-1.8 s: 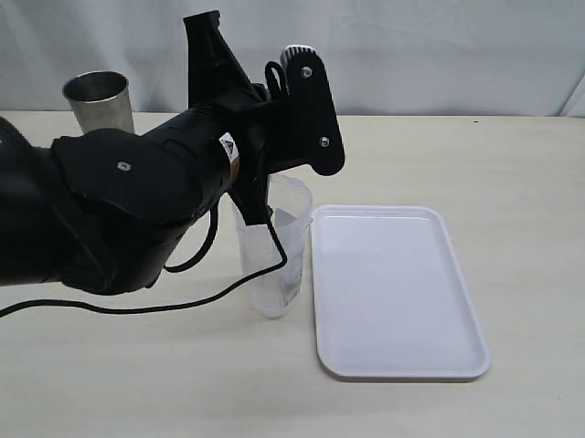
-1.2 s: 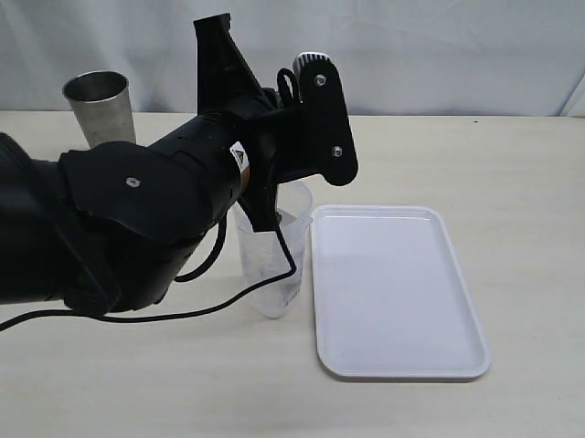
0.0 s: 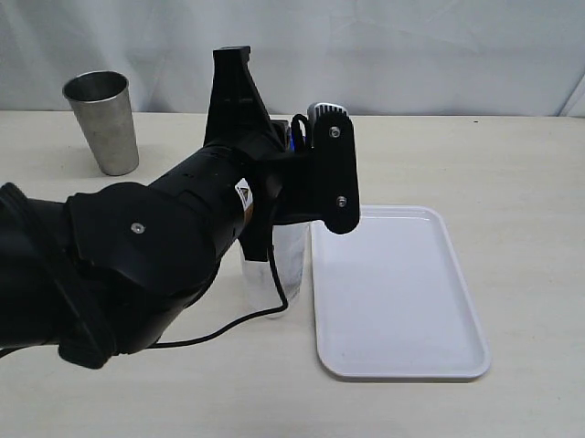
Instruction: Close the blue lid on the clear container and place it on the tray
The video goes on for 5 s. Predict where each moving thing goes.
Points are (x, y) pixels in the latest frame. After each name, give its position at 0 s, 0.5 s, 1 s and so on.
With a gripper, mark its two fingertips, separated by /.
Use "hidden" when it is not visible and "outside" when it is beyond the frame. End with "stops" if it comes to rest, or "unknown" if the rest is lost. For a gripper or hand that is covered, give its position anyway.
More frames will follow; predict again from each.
blue lid: (259, 149) (267, 147) (275, 145) (285, 146) (277, 161) (277, 166) (270, 176) (269, 184) stops
robot's left gripper: (279, 128)/(280, 132) (279, 128)/(280, 132) (287, 111)/(287, 115) (306, 118)/(306, 122) (296, 137)/(296, 141) (301, 148)/(301, 151) (291, 160)/(291, 164) (290, 167)/(290, 171) (306, 183)/(306, 186) (305, 208)/(305, 211) (301, 222)/(301, 226)

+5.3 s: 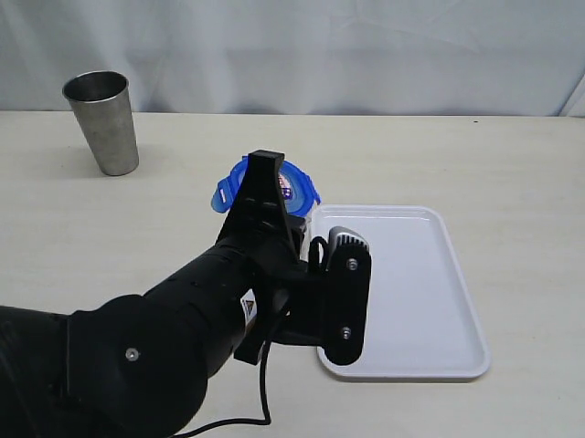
robot's left gripper: (297, 226)/(297, 230) (297, 227)/(297, 230) (302, 226)/(302, 229) (298, 226)/(297, 230) (294, 223)/(293, 236) (293, 216)/(292, 245) (274, 202)/(280, 265) (236, 220)/(250, 285) (166, 205)/(166, 205) (208, 123)/(208, 123) (183, 165)/(183, 165)

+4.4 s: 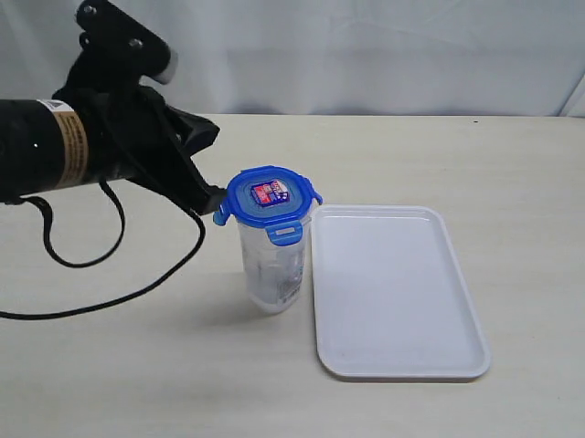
robot's left gripper: (211, 133)/(211, 133) (171, 155)/(171, 155) (210, 181)/(210, 181) (207, 174)/(207, 174) (211, 182)/(211, 182) (214, 183)/(214, 183) (216, 184)/(216, 184) (227, 190)/(227, 190) (229, 198)/(229, 198) (224, 203)/(224, 203) (225, 209)/(225, 209)
robot's right gripper: outside outside outside outside (492, 151)/(497, 151) (391, 174)/(395, 173) (372, 203)/(374, 201) (354, 223)/(355, 221) stops

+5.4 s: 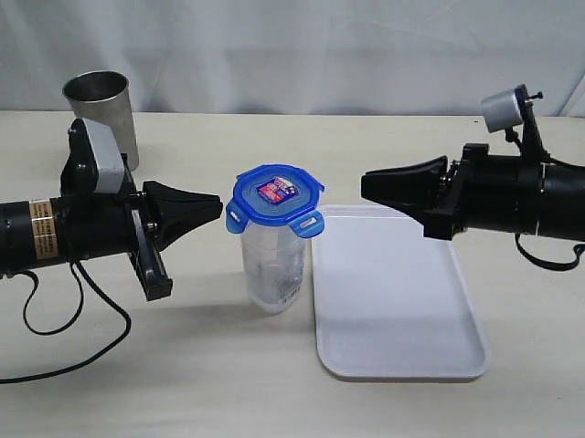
robot's left gripper: (223, 209)/(223, 209) (188, 186)/(188, 186) (184, 192)/(184, 192) (184, 192)/(184, 192) (182, 189)/(182, 189) (183, 189)/(183, 189) (185, 190)/(185, 190) (204, 211)/(204, 211) (208, 205)/(208, 205) stops
robot's right gripper: (357, 185)/(359, 184) (377, 109)/(381, 107) (304, 104)/(307, 102) (429, 80)/(432, 79) (335, 120)/(337, 117) (346, 39)/(348, 38) (384, 55)/(387, 52) (282, 156)/(285, 154) (271, 197)/(274, 195) (277, 197)/(280, 194) (279, 195)/(281, 193)

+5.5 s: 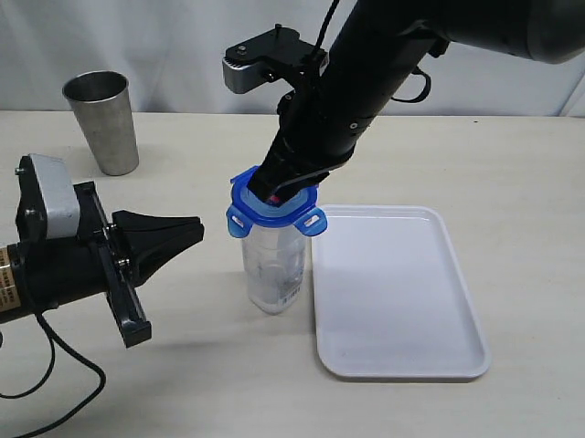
blue lid: (275, 198) (276, 197) (276, 196) (276, 196) (276, 196) (276, 199) (277, 202) (273, 207) (265, 213) (260, 214) (249, 218)
clear plastic container: (274, 248) (275, 248) (275, 247) (276, 246) (276, 246) (276, 247) (275, 248) (272, 252) (265, 262) (263, 264) (257, 265)
robot's left gripper: (204, 230)/(204, 230) (234, 219)/(234, 219) (239, 236)/(239, 236) (212, 235)/(224, 255) (238, 233)/(269, 289) (274, 218)/(300, 272) (281, 219)/(304, 266) (290, 233)/(301, 286) (285, 249)/(286, 303) stops
robot's right gripper: (278, 195)/(281, 192) (278, 194)/(281, 192) (279, 193)/(282, 191) (278, 193)/(280, 191) (278, 193)/(280, 191) (277, 192)/(279, 190) (276, 191)/(278, 189) (266, 171)/(296, 153) (292, 179)/(325, 172) (284, 218)/(316, 213) (273, 228)/(298, 225)

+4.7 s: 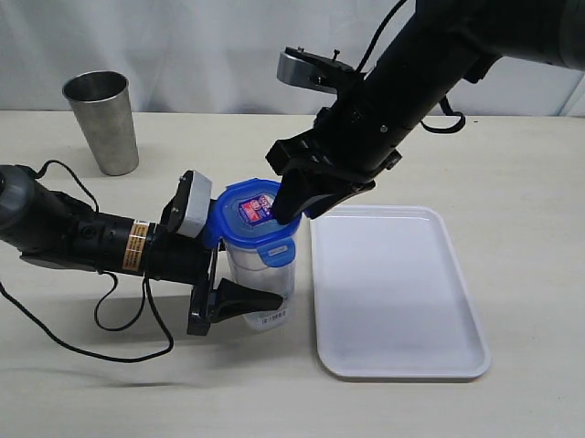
blue lid: (257, 214) (245, 218) (246, 217) (251, 216) (254, 216) (256, 214) (249, 206) (245, 199) (245, 200) (254, 230) (261, 247)
clear plastic container: (261, 265) (255, 265) (255, 264) (258, 264) (260, 264) (260, 262) (253, 254) (250, 248) (249, 246) (253, 251) (256, 255)
robot's left gripper: (283, 249)/(284, 303) (283, 251)/(283, 305) (278, 251)/(277, 304) (283, 250)/(284, 302) (283, 249)/(284, 302) (283, 249)/(285, 301) (277, 241)/(282, 290) (275, 238)/(282, 287) (272, 235)/(280, 282) (282, 239)/(284, 294) (285, 234)/(281, 295)
robot's right gripper: (272, 221)/(303, 216) (269, 233)/(293, 231) (255, 233)/(276, 234) (273, 190)/(300, 175) (286, 222)/(290, 179) (287, 262)/(284, 218) (277, 260)/(272, 221) (271, 258)/(264, 223) (261, 253)/(255, 223) (276, 278)/(278, 237) (264, 202)/(273, 164)

